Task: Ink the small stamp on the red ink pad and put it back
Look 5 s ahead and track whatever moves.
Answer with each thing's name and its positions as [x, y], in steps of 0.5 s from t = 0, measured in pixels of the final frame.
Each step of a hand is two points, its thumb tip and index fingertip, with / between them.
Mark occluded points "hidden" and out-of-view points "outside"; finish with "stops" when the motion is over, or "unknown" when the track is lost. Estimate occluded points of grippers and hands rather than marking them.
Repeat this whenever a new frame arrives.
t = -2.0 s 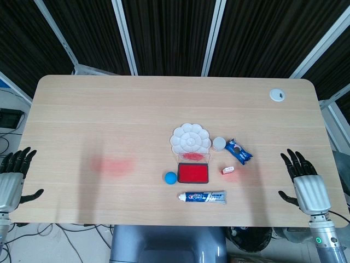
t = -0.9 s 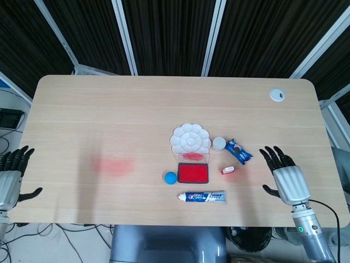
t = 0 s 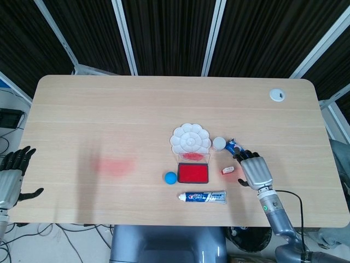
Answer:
small white and red stamp: [228, 170] [228, 170] [228, 170] [228, 170] [228, 170] [228, 170] [227, 169] [221, 169] [207, 170] [198, 171] [195, 170]
right robot hand: [238, 180]/[234, 156] [236, 179]/[232, 161] [233, 179]/[229, 163] [230, 177]/[226, 164] [227, 176]/[225, 166] [227, 174]/[225, 167] [227, 172]/[225, 166] [221, 172]/[219, 165] [207, 174]/[204, 166] [199, 174]/[196, 167] [195, 174]/[193, 167]

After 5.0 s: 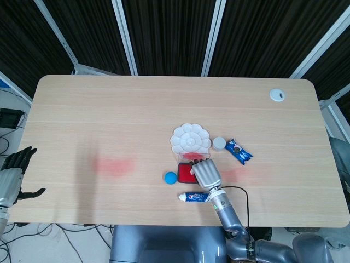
small white and red stamp: [195, 170] [195, 171] [196, 171] [196, 172] [196, 172] [201, 164] [217, 166] [222, 167] [224, 168] stops
right robot hand: [195, 174]/[192, 167] [195, 174]/[193, 167] [196, 174]/[193, 167] [196, 175]/[194, 168] [196, 175]/[194, 168] [201, 168]/[199, 162] [217, 169]/[215, 162] [223, 171]/[221, 164] [224, 171]/[222, 165] stops

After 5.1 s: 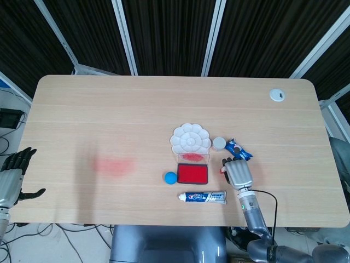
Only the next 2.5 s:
right robot hand: [226, 172]/[224, 166] [226, 173]/[225, 167] [226, 174]/[225, 167] [227, 174]/[226, 168] [227, 176]/[225, 165] [230, 177]/[225, 153]

